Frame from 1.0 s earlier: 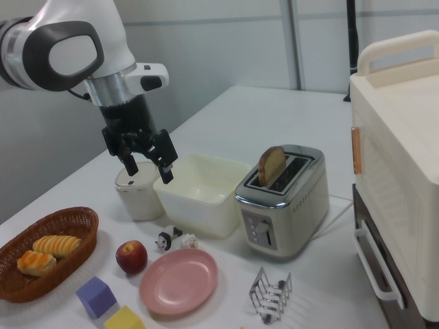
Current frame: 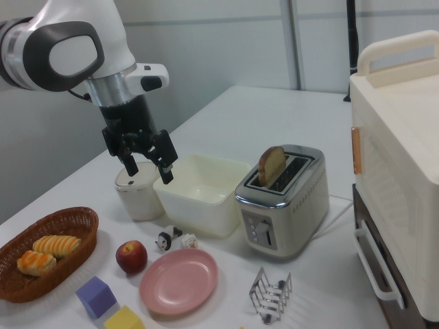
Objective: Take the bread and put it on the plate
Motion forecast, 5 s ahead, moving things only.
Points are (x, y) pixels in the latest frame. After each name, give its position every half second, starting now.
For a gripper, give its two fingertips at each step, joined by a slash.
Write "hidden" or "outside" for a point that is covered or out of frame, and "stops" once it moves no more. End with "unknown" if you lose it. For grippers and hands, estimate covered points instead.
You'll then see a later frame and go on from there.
slice of bread: (272, 176) (272, 176) (272, 176) (272, 176) (272, 176) (272, 176) (274, 177) (275, 176) (275, 175) (276, 173) (275, 159)
gripper: (169, 181)/(137, 175) (174, 175)/(142, 169) (202, 164)/(171, 159) (228, 164)/(198, 159) (254, 165)/(225, 159) (280, 176)/(252, 169) (278, 173)/(254, 167) (269, 171)/(266, 170) (269, 170)/(266, 170) (269, 166)/(267, 166) (270, 155)/(268, 155)

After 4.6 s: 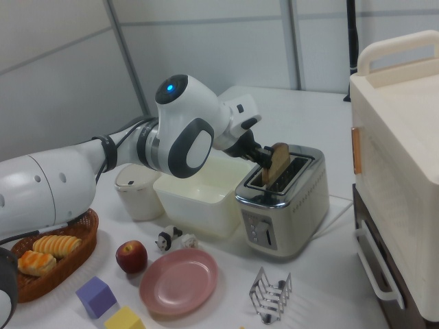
slice of bread: (276, 173) (275, 157) (274, 140) (268, 135) (257, 141) (242, 166) (226, 191) (209, 215) (192, 238) (182, 256) (178, 268)
gripper: (269, 165)/(267, 165) (270, 153)/(267, 152) (266, 134)/(264, 134) (260, 121)/(258, 121) (247, 130)/(244, 130) (230, 160)/(227, 160) (212, 173)/(209, 173) (187, 185)/(184, 185) (178, 220)/(175, 221) (173, 234)/(170, 235) (185, 229)/(157, 237)

